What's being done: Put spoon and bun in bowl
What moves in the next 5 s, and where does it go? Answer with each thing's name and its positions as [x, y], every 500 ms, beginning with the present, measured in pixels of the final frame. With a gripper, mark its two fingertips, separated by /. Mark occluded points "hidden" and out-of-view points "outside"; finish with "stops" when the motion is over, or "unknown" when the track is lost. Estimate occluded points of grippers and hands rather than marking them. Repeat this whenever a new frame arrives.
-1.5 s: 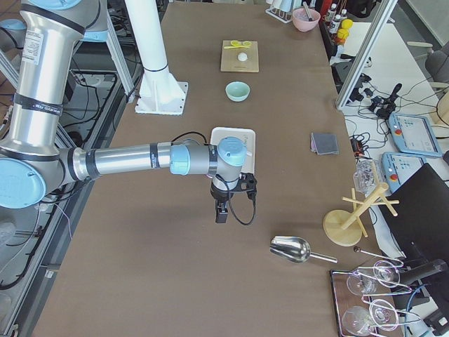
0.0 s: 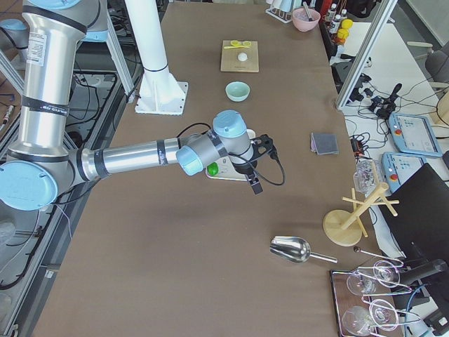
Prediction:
white spoon: hidden hidden hidden [237, 149] [237, 149] [237, 149] [239, 141] [242, 126] [242, 107] [241, 90] [242, 91]
robot's left gripper: outside outside outside/[260, 1] [263, 9]/[257, 13] [260, 18]/[254, 21] [260, 19]/[254, 22] [260, 20]/[253, 23] stops
robot's right gripper: [246, 175]/[255, 194] [257, 164]/[268, 182] [262, 149]/[269, 167] [259, 138]/[260, 155] [250, 137]/[249, 152] [244, 143]/[241, 155] [243, 149]/[241, 154] [246, 136]/[245, 139] [247, 105]/[246, 108] [244, 87]/[243, 89] [246, 87]/[244, 89]

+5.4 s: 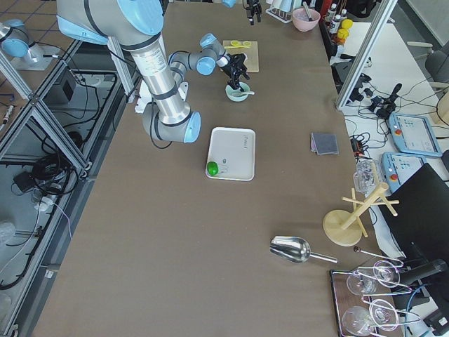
robot's left gripper: [257, 24]/[251, 27] [256, 30]/[249, 33] [250, 46]/[243, 52] [246, 53]/[238, 59] [245, 56]/[239, 60] [246, 61]/[244, 62] [246, 72]/[245, 72] [235, 85]/[234, 85] [236, 83]/[231, 85] [249, 72]/[244, 76] [260, 42]/[253, 47]
robot's right gripper: [248, 82]/[243, 91] [252, 79]/[248, 92] [258, 90]/[257, 103] [259, 96]/[261, 110] [259, 97]/[261, 110] [259, 96]/[261, 110] [259, 97]/[261, 111] [259, 98]/[261, 112] [259, 98]/[261, 112] [261, 105]/[263, 119] [260, 135]/[267, 151]

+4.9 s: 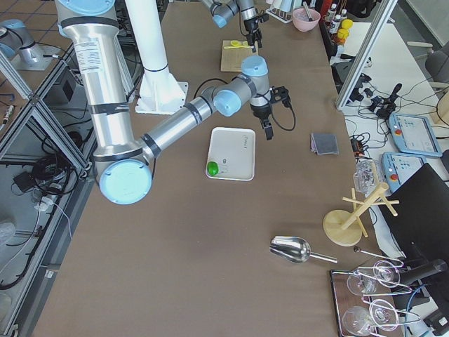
robot's left gripper: [258, 49]/[253, 53] [262, 17]/[254, 22] outside/[248, 2] outside outside stops
robot's right gripper: [262, 125]/[268, 140] [242, 181]/[252, 201] [229, 207]/[237, 229] [227, 206]/[235, 229] [220, 205]/[224, 228] [217, 208]/[220, 232] [217, 207]/[220, 231] [217, 205]/[221, 229] stops

